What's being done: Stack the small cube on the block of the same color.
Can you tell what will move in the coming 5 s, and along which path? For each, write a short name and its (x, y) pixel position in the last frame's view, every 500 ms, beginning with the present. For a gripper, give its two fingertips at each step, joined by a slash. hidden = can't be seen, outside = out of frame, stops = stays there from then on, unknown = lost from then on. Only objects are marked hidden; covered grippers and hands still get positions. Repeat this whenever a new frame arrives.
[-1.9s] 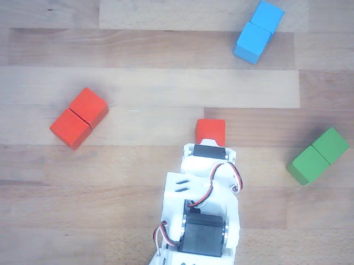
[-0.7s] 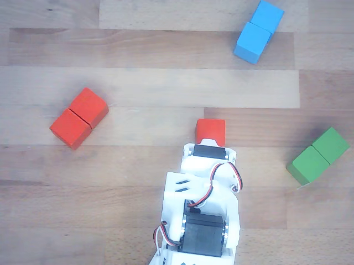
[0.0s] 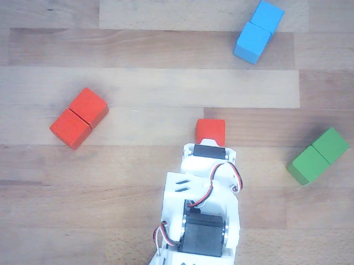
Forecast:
white robot gripper: (208, 153)/(207, 161) (208, 153)/(207, 161) (208, 153)/(207, 161) (211, 145)/(210, 153) (242, 85)/(240, 93) (239, 83)/(237, 92) (220, 118)/(219, 126) (211, 139)/(211, 147) (214, 134)/(212, 149) (219, 119)/(215, 148) (225, 104)/(218, 147)

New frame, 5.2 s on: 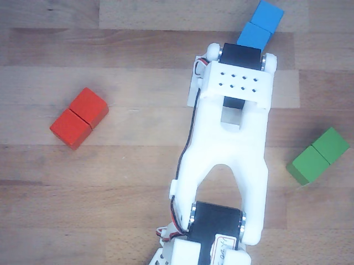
white robot gripper: (227, 98)/(220, 147) (226, 95)/(219, 149) (223, 103)/(216, 152) (222, 109)/(215, 151) (220, 115)/(214, 150) (218, 121)/(213, 149) (219, 117)/(215, 145) (220, 113)/(216, 141) (159, 91)/(163, 118) (82, 63)/(97, 89) (52, 88)/(71, 112)

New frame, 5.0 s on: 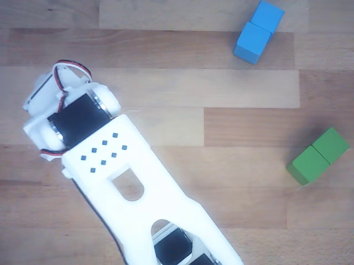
white robot gripper: (52, 88)/(71, 112) (61, 102)/(80, 125) (70, 95)/(87, 119) (74, 93)/(90, 118) (74, 95)/(91, 119) stops

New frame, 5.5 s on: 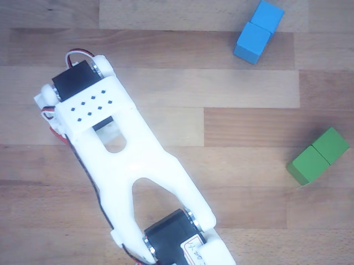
white robot gripper: (74, 97)/(91, 120) (36, 66)/(94, 116) (66, 40)/(124, 103) (138, 33)/(173, 90) (201, 78)/(201, 87) (201, 115)/(201, 124) (201, 146)/(200, 154) (198, 150)/(198, 158) stops

